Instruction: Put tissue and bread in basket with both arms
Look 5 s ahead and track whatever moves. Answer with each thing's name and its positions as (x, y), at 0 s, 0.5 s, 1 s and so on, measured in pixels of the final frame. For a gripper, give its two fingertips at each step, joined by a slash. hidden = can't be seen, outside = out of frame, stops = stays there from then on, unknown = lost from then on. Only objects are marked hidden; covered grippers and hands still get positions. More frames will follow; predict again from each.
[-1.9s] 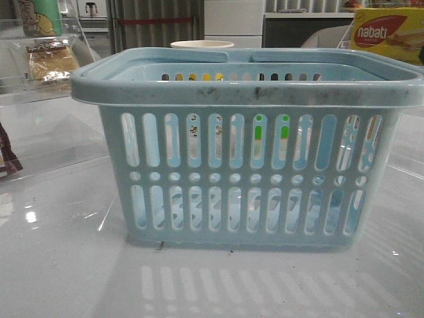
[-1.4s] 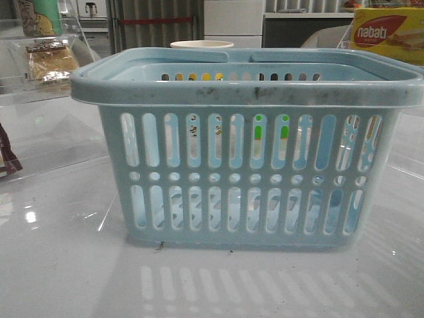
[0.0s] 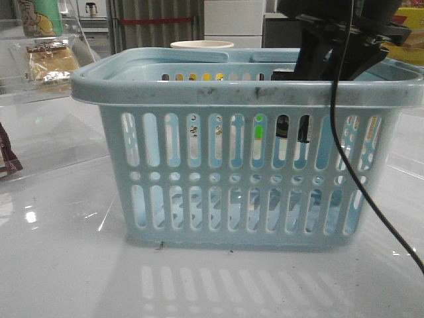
small black tissue pack: (293, 106) (282, 153) (273, 189) stops
bread in clear wrapper: (50, 64) (50, 64) (50, 64) (50, 64) (50, 64) (50, 64) (52, 64) (57, 63) (48, 34) (99, 8) (178, 61)
left gripper: outside outside outside outside outside (50, 49)/(5, 51) (65, 64)/(23, 66) (60, 65)/(38, 66) outside outside (201, 87)/(191, 88)

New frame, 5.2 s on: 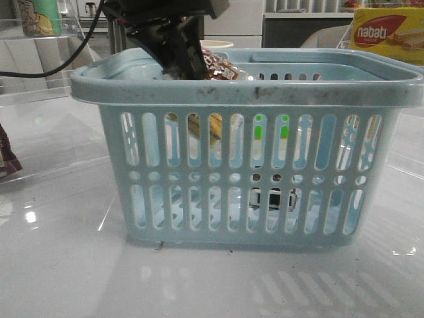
bread in clear wrapper: (203, 98) (193, 170) stops
left gripper: (201, 87)/(191, 88) (212, 78)/(177, 75) (203, 0)/(165, 5) outside outside outside outside outside outside outside outside

